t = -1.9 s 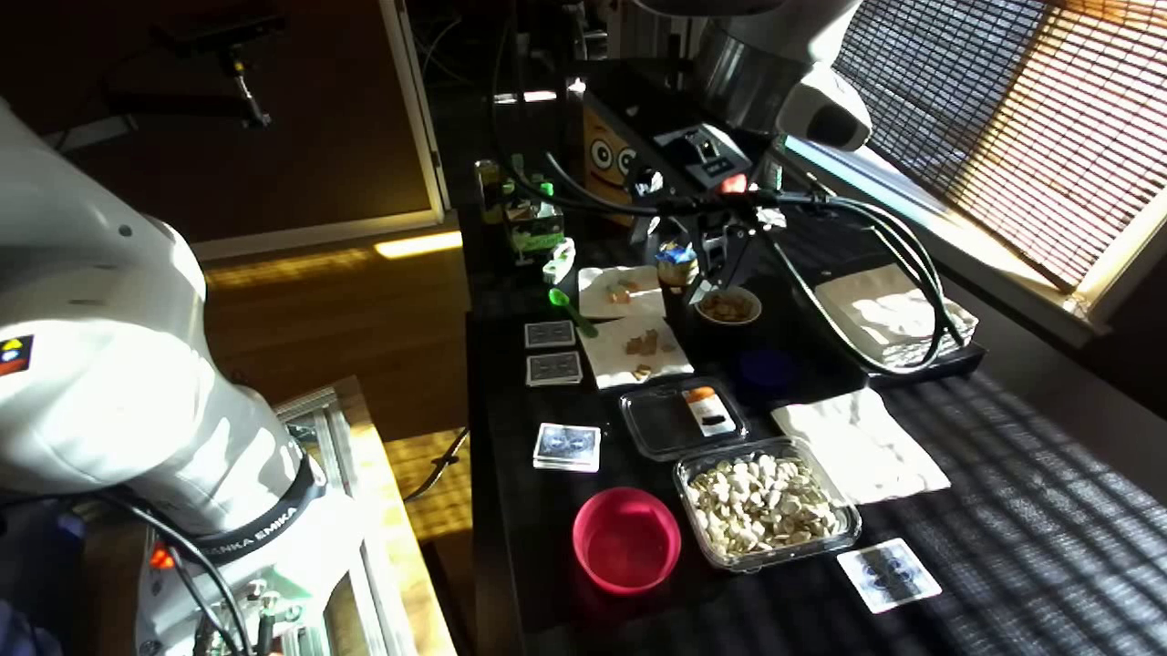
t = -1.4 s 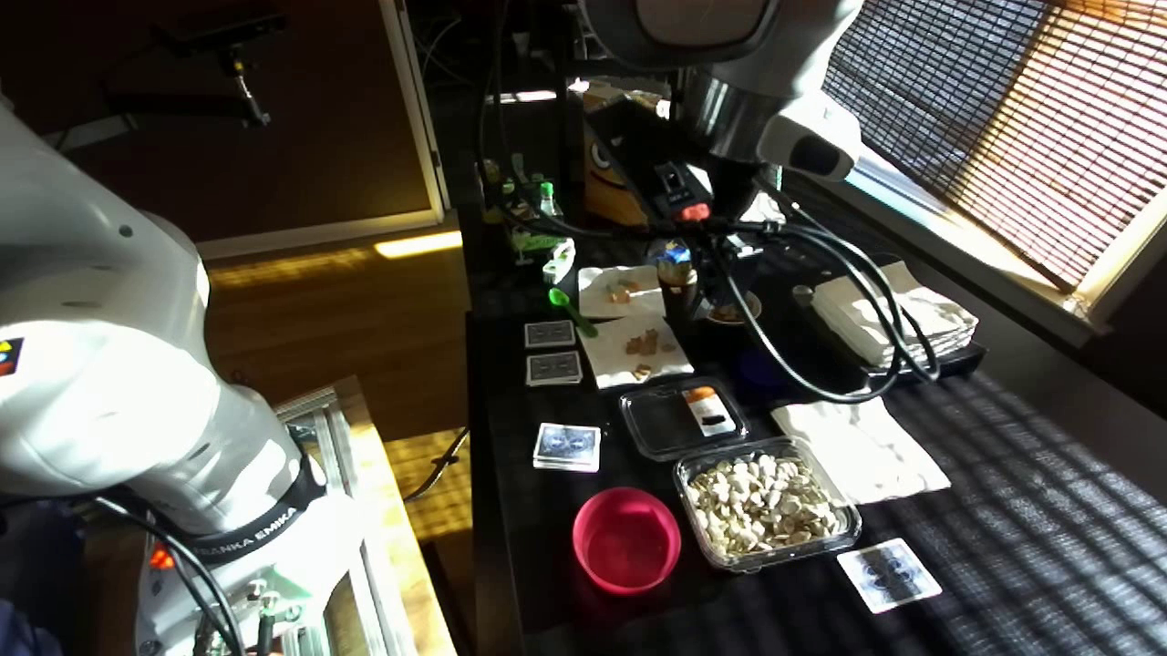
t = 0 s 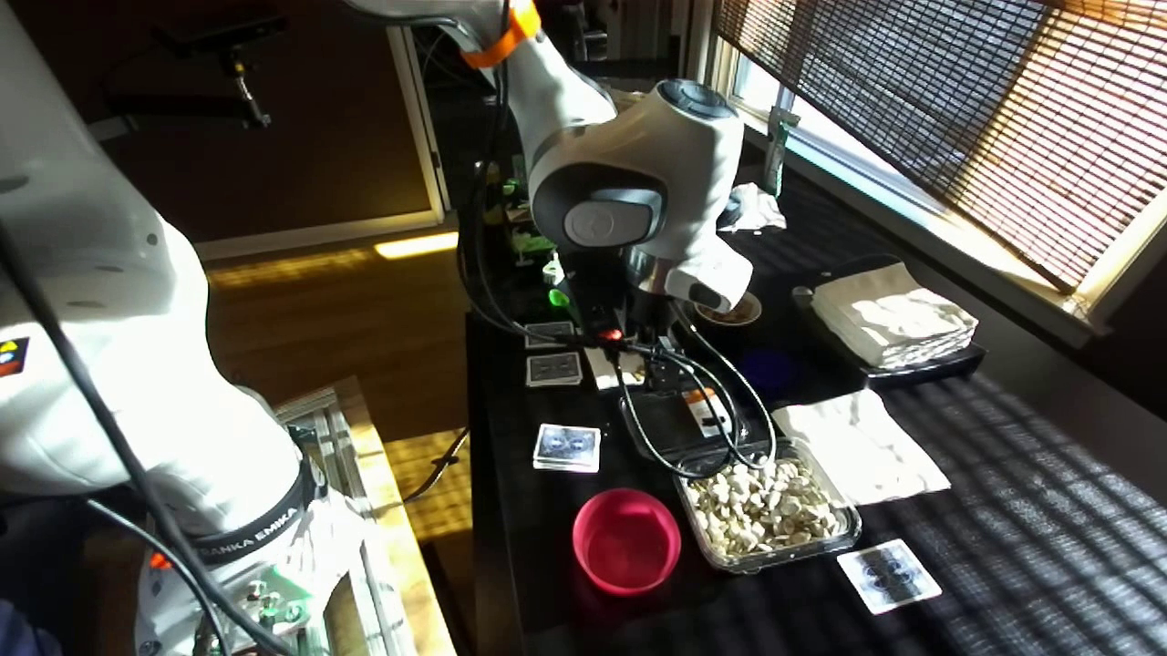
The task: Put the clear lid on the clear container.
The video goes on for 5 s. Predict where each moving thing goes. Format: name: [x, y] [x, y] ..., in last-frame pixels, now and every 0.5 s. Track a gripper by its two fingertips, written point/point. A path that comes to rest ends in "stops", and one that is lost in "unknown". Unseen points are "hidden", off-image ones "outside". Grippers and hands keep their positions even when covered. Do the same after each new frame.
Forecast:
gripper: [652, 388]/[631, 338] [652, 400]/[631, 351] [654, 436]/[644, 382] [667, 434]/[658, 382] [684, 437]/[672, 387] [697, 445]/[683, 396] [694, 438]/[683, 404] [683, 426]/[679, 416] [664, 414]/[663, 414] [665, 414]/[661, 403] [690, 436]/[677, 400]

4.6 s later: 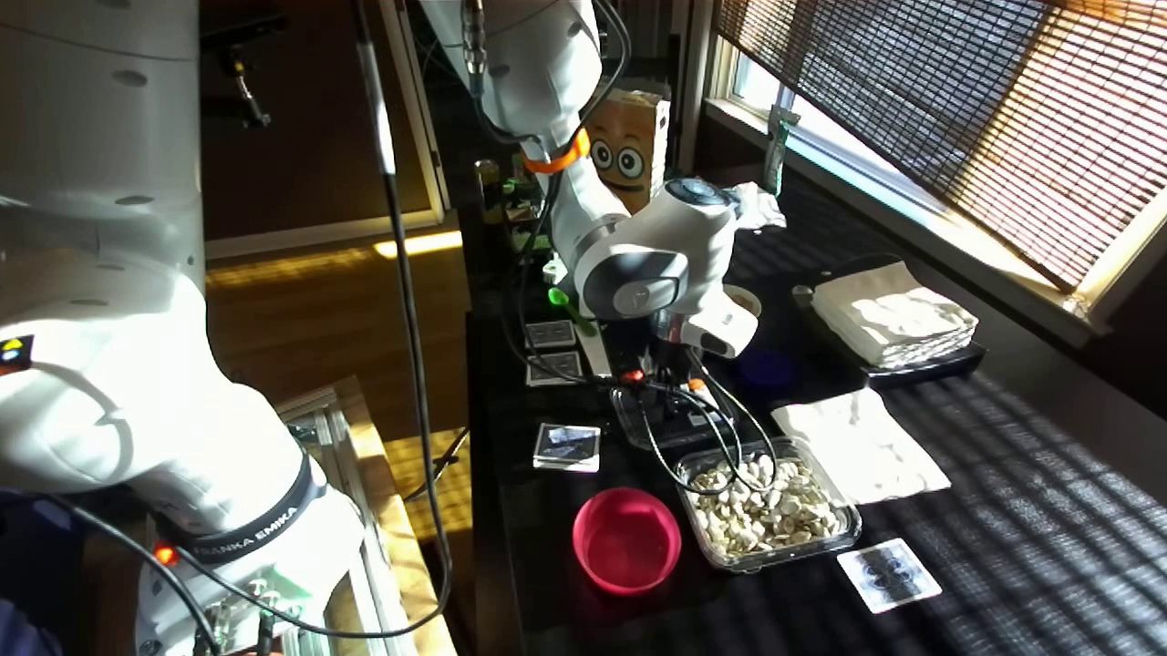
clear plastic lid with label: [671, 406] [673, 408] [675, 408] [676, 408] [677, 408] [677, 404] [679, 399] [681, 395] [685, 387] [691, 378] [704, 384]
gripper: [671, 419]/[665, 403] [692, 439]/[677, 398] [696, 439]/[678, 390] [696, 446]/[678, 397] [693, 446]/[677, 403] [688, 441]/[677, 411] [685, 434]/[680, 422] [687, 426]/[687, 425] [694, 418]/[694, 417] [695, 397]/[695, 396] [708, 384]/[707, 383]

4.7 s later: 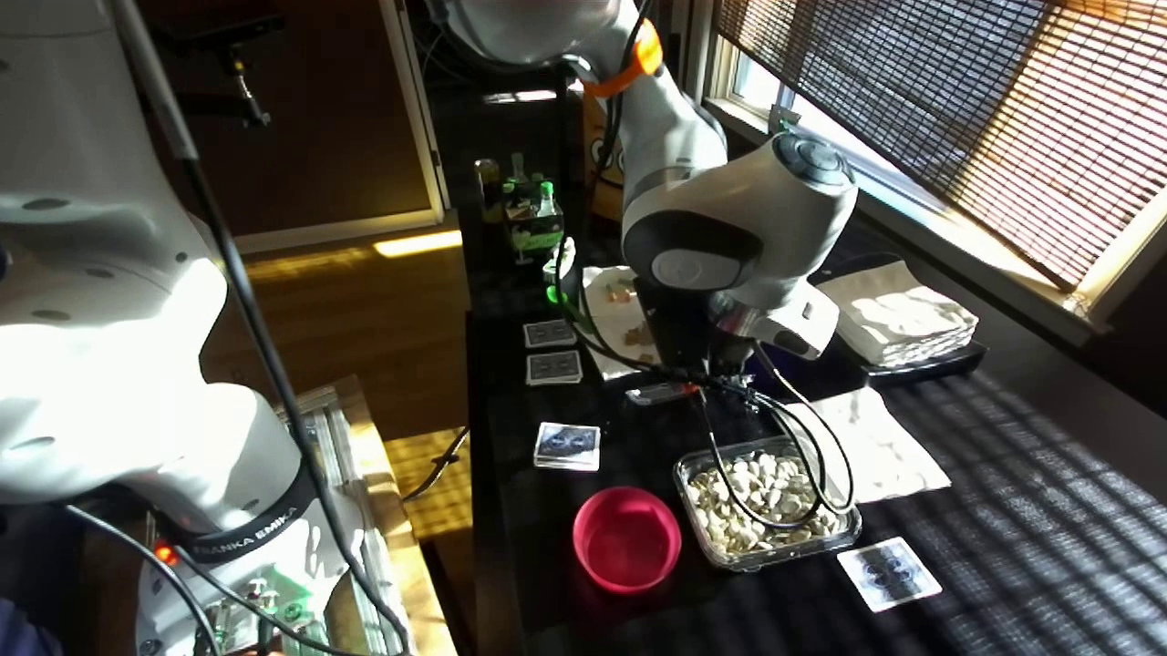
clear plastic lid with label: [693, 375] [709, 389] [725, 403] [735, 409] [746, 415] [766, 434] [766, 443] [764, 457] [763, 474] [762, 489] [759, 493]
gripper: [700, 391]/[700, 390] [707, 384]/[707, 383] [737, 399]/[736, 398] [743, 394]/[743, 393] [770, 413]/[769, 412] [790, 423]/[790, 422] [785, 427]/[785, 426] [781, 440]/[781, 439] [788, 457]/[787, 456] [795, 478]/[794, 477] [796, 499]/[796, 498]

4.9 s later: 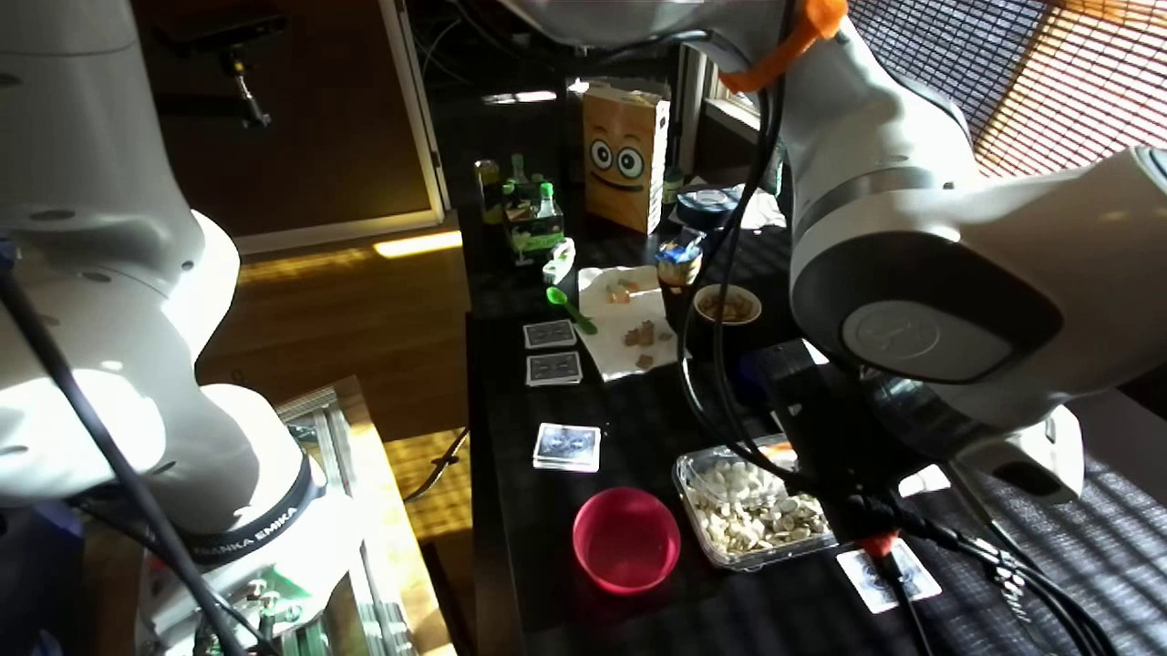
gripper: [796, 495]/[796, 494] [791, 505]/[791, 504] [785, 514]/[781, 505] [793, 538]/[772, 485] [804, 544]/[772, 461] [821, 513]/[788, 435] [800, 492]/[767, 421] [777, 490]/[747, 424] [758, 492]/[741, 453] [744, 480]/[742, 477] [739, 477]/[739, 476]

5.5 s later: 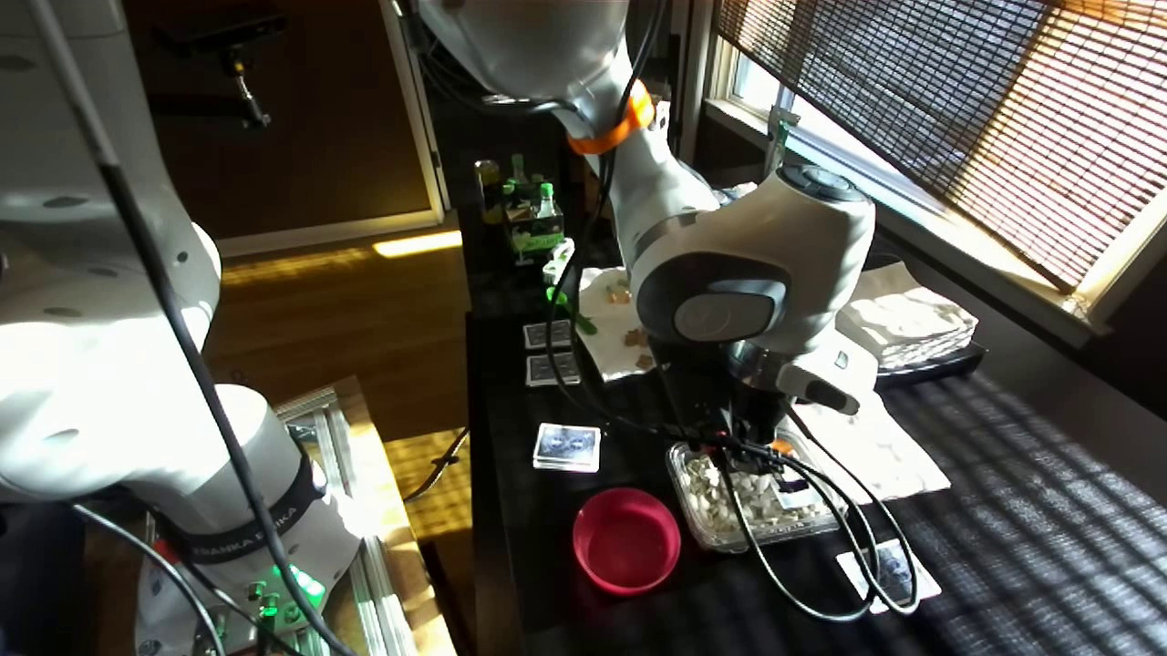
gripper: [733, 471]/[732, 470] [722, 466]/[722, 466] [714, 446]/[713, 446] [714, 438]/[714, 437] [743, 463]/[743, 463] [751, 511]/[751, 511] [735, 531]/[735, 531] [724, 528]/[724, 527] [728, 525]/[728, 524] [746, 507]/[745, 506] [702, 473]/[702, 472]

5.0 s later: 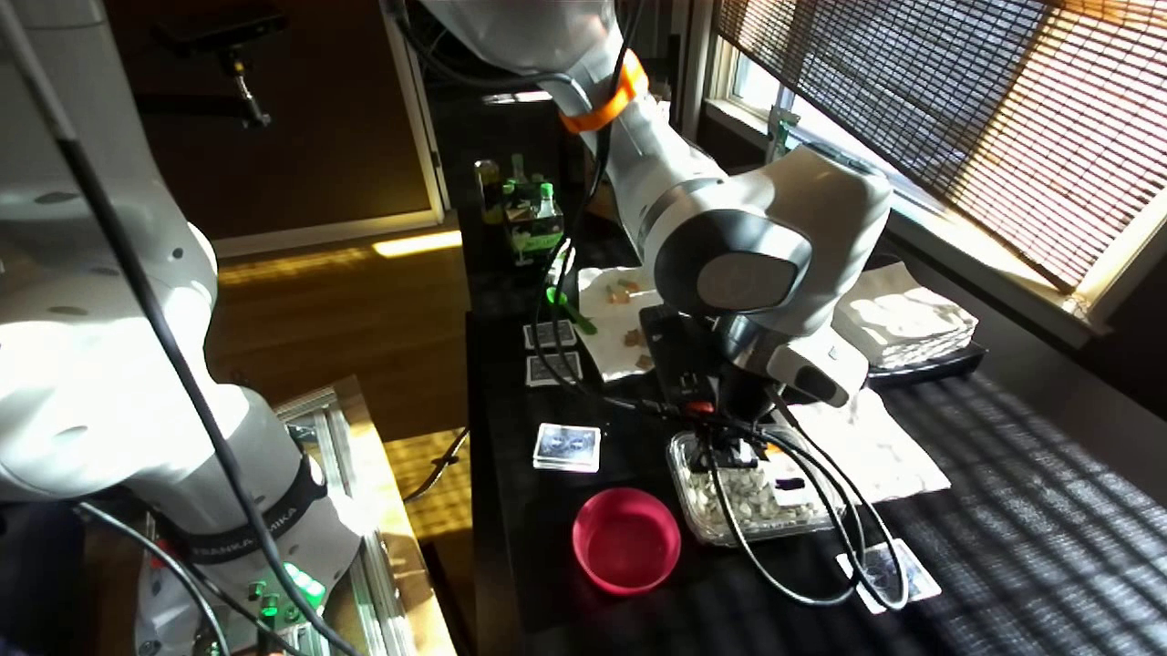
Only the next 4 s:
gripper: [702, 473]/[702, 472] [681, 446]/[681, 445] [678, 446]/[678, 446] [684, 440]/[684, 439] [734, 443]/[729, 430] [784, 463]/[763, 417] [793, 478]/[761, 417] [778, 466]/[746, 405] [776, 462]/[743, 401]

